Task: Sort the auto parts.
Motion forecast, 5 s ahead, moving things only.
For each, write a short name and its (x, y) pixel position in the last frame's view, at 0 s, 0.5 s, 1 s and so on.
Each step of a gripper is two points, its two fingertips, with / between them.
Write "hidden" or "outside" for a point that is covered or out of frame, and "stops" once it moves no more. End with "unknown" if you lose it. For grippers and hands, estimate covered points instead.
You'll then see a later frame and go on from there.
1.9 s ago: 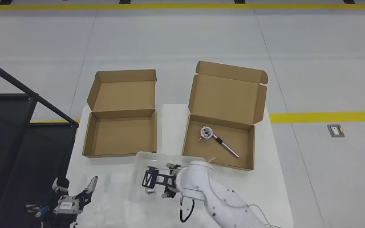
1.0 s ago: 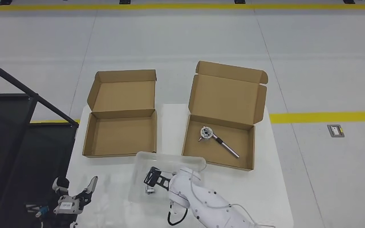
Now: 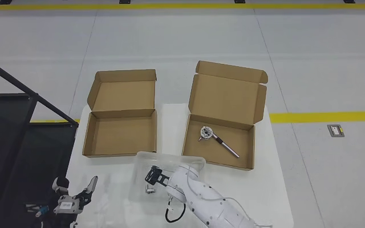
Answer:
robot's left gripper: (58, 178)/(97, 177) (58, 178)/(97, 177) (58, 178)/(98, 177) (58, 178)/(97, 177) (58, 178)/(98, 177) (58, 178)/(98, 177) (58, 178)/(97, 177) (58, 178)/(98, 177) (58, 178)/(98, 177) (62, 172)/(102, 177) (77, 153)/(112, 182)
robot's right gripper: (172, 190)/(175, 184) (173, 174)/(173, 173) (196, 151)/(196, 151) (211, 143)/(211, 143) (213, 145)/(213, 145) (212, 147)/(217, 144) (206, 148)/(213, 140) (179, 174)/(185, 154) (177, 189)/(189, 147) (176, 197)/(185, 154) (176, 219)/(174, 173)

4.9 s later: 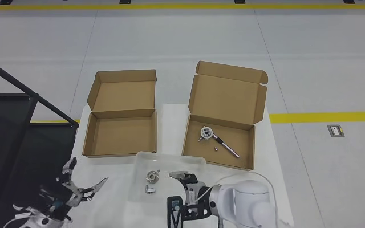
robot's left gripper: (70, 157)/(108, 179) (112, 147)/(128, 185) (121, 144)/(131, 182) (139, 146)/(137, 182) (158, 147)/(142, 179) (164, 153)/(145, 184) (166, 161)/(146, 192) (167, 162)/(147, 192) (162, 165)/(148, 191) (159, 166)/(149, 188) (156, 164)/(147, 185)
robot's right gripper: (174, 217)/(173, 170) (179, 227)/(174, 180) (182, 227)/(179, 180) (182, 227)/(179, 180) (187, 219)/(191, 174) (195, 216)/(203, 172) stops

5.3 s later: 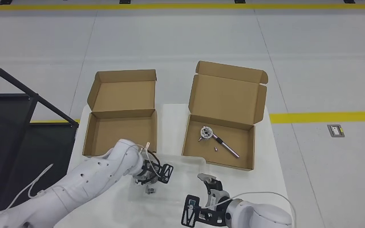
round metal flange hub: (152, 177) (152, 177) (152, 176) (151, 169) (112, 149) (105, 142) (108, 140) (112, 140) stops
robot's left gripper: (157, 166)/(149, 185) (155, 174)/(154, 178) (156, 173)/(155, 176) (159, 167)/(158, 171) (120, 145)/(119, 149) (104, 139)/(104, 142) (111, 136)/(112, 139) (112, 129)/(116, 146) (112, 115)/(118, 146) (114, 116)/(119, 150) (114, 116)/(119, 150)

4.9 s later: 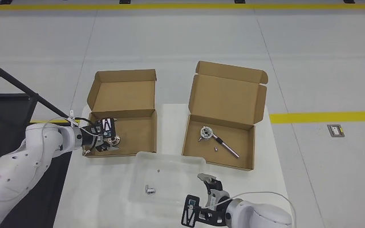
robot's left gripper: (114, 116)/(119, 150) (114, 116)/(119, 150) (114, 116)/(119, 150) (114, 116)/(119, 150) (114, 116)/(119, 150) (114, 116)/(119, 150) (129, 125)/(119, 160) (129, 134)/(113, 167) (133, 130)/(120, 164) stops

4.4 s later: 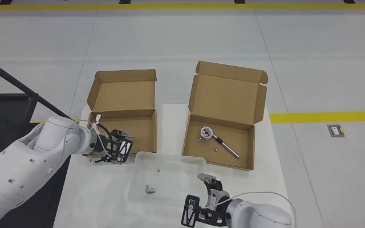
robot's right gripper: (195, 216)/(203, 172) (195, 216)/(203, 172) (195, 216)/(203, 172) (195, 216)/(203, 172) (195, 216)/(203, 172) (195, 216)/(203, 172) (193, 213)/(203, 169) (201, 204)/(218, 162) stops

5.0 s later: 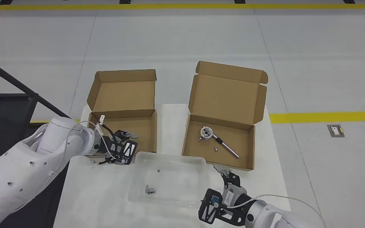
robot's left gripper: (138, 131)/(124, 165) (148, 141)/(131, 176) (150, 143)/(133, 178) (157, 149)/(137, 182) (160, 157)/(139, 189) (157, 162)/(138, 193) (160, 160)/(144, 193) (160, 160)/(145, 193) (161, 161)/(147, 195) (158, 163)/(144, 197) (158, 164)/(144, 198)

